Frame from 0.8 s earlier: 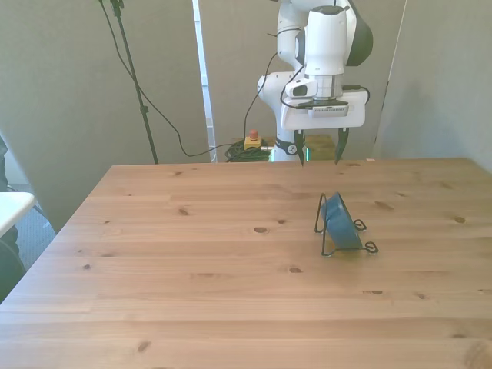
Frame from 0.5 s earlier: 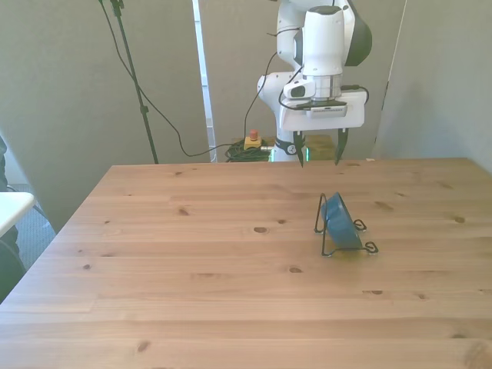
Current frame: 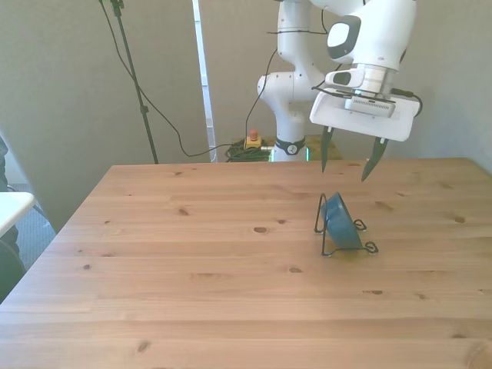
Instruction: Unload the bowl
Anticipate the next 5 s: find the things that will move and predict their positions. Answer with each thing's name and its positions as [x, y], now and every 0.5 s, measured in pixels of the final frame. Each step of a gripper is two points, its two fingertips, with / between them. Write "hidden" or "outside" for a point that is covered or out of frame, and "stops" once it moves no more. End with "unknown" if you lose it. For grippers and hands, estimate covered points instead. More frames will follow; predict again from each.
blue bowl: [341, 221] [341, 221] [341, 221] [341, 221] [341, 221] [341, 220] [345, 218] [349, 216] [404, 178] [351, 152] [332, 172]
gripper: [324, 169]/[361, 177] [331, 173]/[366, 189] [325, 181]/[358, 201] [315, 187]/[346, 209] [320, 188]/[348, 208] [324, 194]/[338, 205] [328, 197]/[330, 199] [340, 193]/[340, 193] [377, 165]/[377, 165] [327, 145]/[327, 145] [302, 159]/[302, 159]

